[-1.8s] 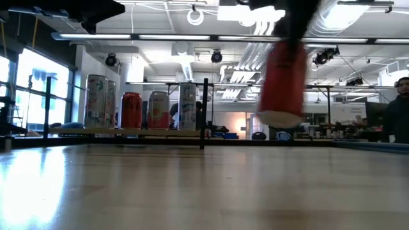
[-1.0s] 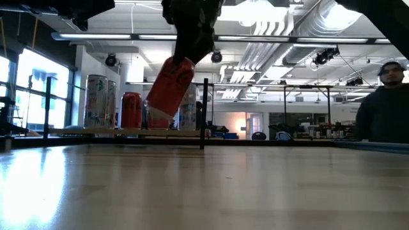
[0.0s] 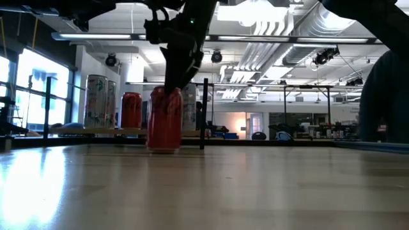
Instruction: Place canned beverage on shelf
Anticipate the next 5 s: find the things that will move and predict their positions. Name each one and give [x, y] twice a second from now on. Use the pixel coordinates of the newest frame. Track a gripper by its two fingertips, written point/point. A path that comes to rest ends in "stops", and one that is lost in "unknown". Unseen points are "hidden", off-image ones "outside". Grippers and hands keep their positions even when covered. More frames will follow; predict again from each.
robot's left gripper: [117, 5]/[117, 5] [116, 2]/[116, 2] [115, 10]/[115, 10] [122, 22]/[122, 22] [134, 37]/[133, 35] [154, 66]/[161, 56] [162, 88]/[175, 83] [167, 92]/[181, 87] [163, 86]/[179, 75] [161, 88]/[178, 80] [163, 98]/[182, 93]
robot's right gripper: [168, 95]/[175, 96] [163, 75]/[167, 72] [159, 63]/[159, 63] [137, 81]/[137, 81] [196, 74]/[196, 74] [211, 71]/[211, 71] stops

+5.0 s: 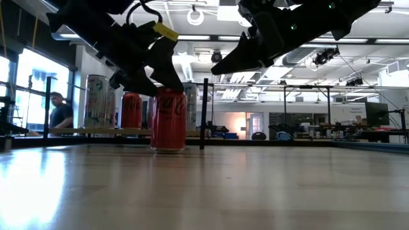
red Coca-Cola can: [169, 119] [168, 119] [150, 114] [129, 88] [122, 96] [119, 105] stops
robot's left gripper: [163, 98]/[182, 93] [166, 94]/[180, 92] [154, 86]/[163, 85] [135, 63]/[141, 63] [128, 72]/[133, 73] [123, 84]/[129, 85] [123, 83]/[130, 84] [123, 83]/[131, 84] [131, 70]/[139, 69] [138, 63]/[143, 56] [125, 97]/[125, 97]

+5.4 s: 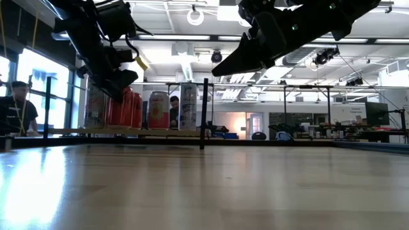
robot's left gripper: [121, 101]/[121, 101] [117, 102]/[117, 102] [117, 101]/[117, 101] [118, 100]/[118, 100] [134, 86]/[134, 86] [145, 66]/[145, 66] [143, 67]/[143, 67] [143, 64]/[143, 64] [137, 75]/[137, 75] [129, 79]/[129, 79] [128, 78]/[128, 78]
robot's right gripper: [212, 73]/[212, 73] [212, 73]/[212, 73] [212, 73]/[212, 73] [212, 73]/[212, 73] [229, 91]/[229, 91] outside outside outside outside [334, 45]/[340, 68] [216, 74]/[220, 83]

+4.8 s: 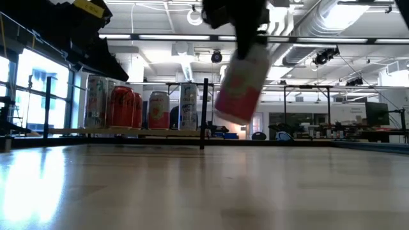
pink and white Spindrift can: [242, 84] [207, 115] [202, 114] [191, 109] [190, 108] [189, 108] [190, 112] [192, 118] [190, 119] stops
robot's right gripper: [245, 59]/[250, 72] [209, 97]/[213, 103] [198, 99]/[202, 103] [192, 89]/[196, 94] [192, 86]/[196, 92] [191, 86]/[195, 92] [195, 96]/[197, 102] [195, 97]/[196, 102] [190, 97]/[192, 100] [193, 82]/[191, 83] [184, 51]/[184, 51]

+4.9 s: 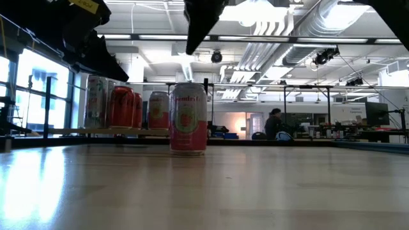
pink and white Spindrift can: [189, 119] [189, 119] [189, 119] [189, 119] [189, 119] [189, 119] [190, 119] [194, 116] [171, 101] [152, 94] [150, 106]
robot's left gripper: [128, 78]/[128, 78] [129, 81]/[129, 81] [157, 58]/[157, 58] [172, 57]/[177, 47] [185, 74]/[198, 68] [186, 91]/[200, 87] [188, 96]/[201, 90] [192, 98]/[203, 94] [174, 81]/[183, 79] [154, 75]/[163, 75] [150, 91]/[159, 89]
robot's right gripper: [190, 57]/[189, 57] [176, 60]/[176, 60] [225, 39]/[225, 39] [237, 39]/[237, 39] stops

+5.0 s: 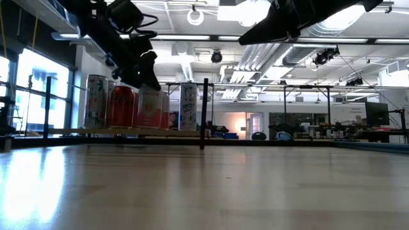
robot's left gripper: [150, 91]/[159, 89] [150, 91]/[160, 89] [152, 91]/[161, 89] [150, 90]/[161, 89] [150, 89]/[161, 89] [154, 75]/[166, 74] [154, 66]/[161, 65] [147, 94]/[147, 94] [148, 96]/[148, 96] [153, 71]/[153, 71] [153, 35]/[153, 35]

